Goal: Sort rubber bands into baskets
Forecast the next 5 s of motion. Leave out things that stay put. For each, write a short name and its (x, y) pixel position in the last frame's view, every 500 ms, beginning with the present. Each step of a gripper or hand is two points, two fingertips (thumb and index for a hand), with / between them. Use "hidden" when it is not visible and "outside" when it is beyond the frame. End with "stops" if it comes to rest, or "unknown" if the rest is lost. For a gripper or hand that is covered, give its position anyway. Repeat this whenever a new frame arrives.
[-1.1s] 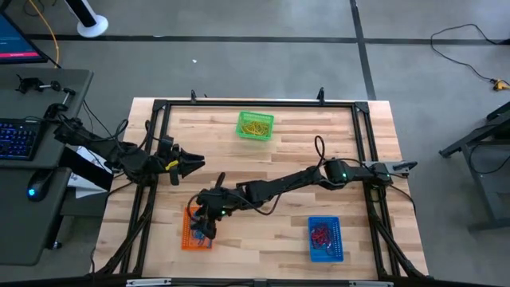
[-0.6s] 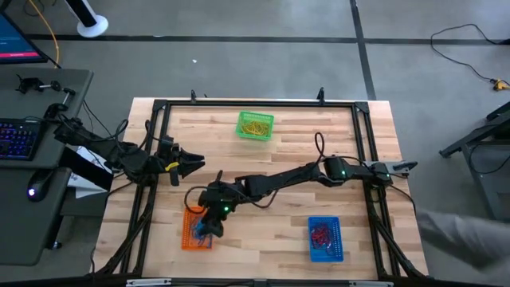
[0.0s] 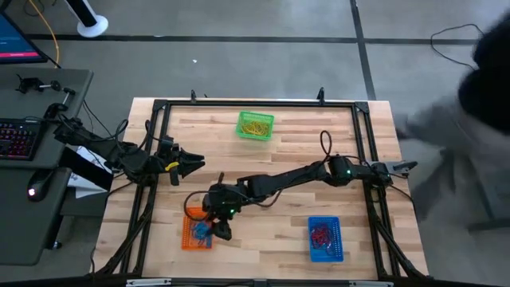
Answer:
robot's left gripper: (204, 158)/(205, 163) (204, 160)/(205, 165) (207, 148)/(208, 150) (204, 155)/(204, 155) (206, 166)/(206, 166) stops
robot's right gripper: (207, 233)/(207, 222) (227, 223)/(226, 212) (258, 201)/(258, 197) (295, 180)/(295, 180) (305, 176)/(305, 176) (307, 182)/(307, 182) (317, 165)/(317, 165) (315, 167)/(315, 167) (316, 169)/(316, 169) (322, 170)/(322, 170) (321, 172)/(321, 172)

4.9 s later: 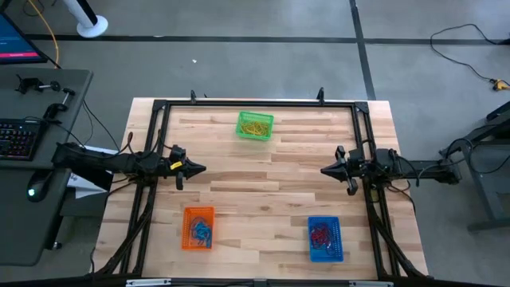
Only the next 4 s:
human hand: outside outside outside outside outside (9, 214)/(35, 201) (13, 200)/(36, 186) (17, 191)/(36, 175) (18, 193)/(34, 173)
robot's left gripper: (206, 169)/(206, 169) (199, 157)/(199, 157) (201, 165)/(201, 165) stops

